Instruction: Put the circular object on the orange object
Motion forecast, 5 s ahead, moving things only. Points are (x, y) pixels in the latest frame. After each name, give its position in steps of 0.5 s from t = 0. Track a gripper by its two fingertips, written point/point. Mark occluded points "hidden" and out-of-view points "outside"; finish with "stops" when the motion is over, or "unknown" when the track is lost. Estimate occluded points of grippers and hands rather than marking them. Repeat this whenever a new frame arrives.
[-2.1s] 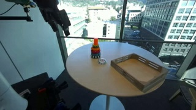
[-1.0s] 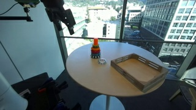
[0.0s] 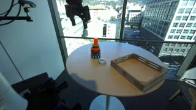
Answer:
gripper: (85, 29)/(74, 26) (89, 31)/(80, 28) (94, 38)/(86, 34) (96, 43)/(88, 39) (96, 44)/(88, 40) (99, 49)/(92, 45) (102, 54)/(95, 49) (104, 58)/(97, 54) (104, 61)/(97, 57) (104, 61)/(98, 58) (105, 61)/(99, 58)

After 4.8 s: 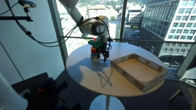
clear plastic ring: (102, 61) (102, 61) (102, 61) (102, 61) (102, 61) (102, 60) (103, 57) (104, 52) (103, 46) (101, 42) (99, 38)
gripper: (105, 61)/(99, 58) (106, 62)/(100, 58) (106, 62)/(100, 59) (106, 62)/(100, 59) (106, 63)/(100, 59) (105, 64)/(100, 60) (106, 61)/(101, 57) (107, 54)/(101, 51) (106, 46)/(101, 43) (104, 40)/(98, 37) (102, 38)/(96, 35)

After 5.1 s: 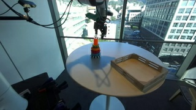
clear plastic ring: (98, 37) (97, 37) (96, 38) (96, 38) (96, 38) (95, 38) (95, 38) (95, 39) (96, 40) (96, 43) (96, 44)
gripper: (102, 38)/(96, 35) (101, 39)/(96, 35) (99, 39)/(93, 36) (100, 39)/(95, 36) (100, 39)/(94, 36) (100, 40)/(94, 37) (98, 40)/(93, 38) (98, 40)/(93, 38) (100, 41)/(94, 39) (100, 41)/(94, 39) (99, 39)/(93, 38)

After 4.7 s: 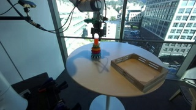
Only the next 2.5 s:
gripper: (99, 41)/(93, 39) (98, 37)/(92, 36) (98, 33)/(92, 32) (94, 30)/(88, 29) (88, 25)/(82, 24) (84, 17)/(78, 18)

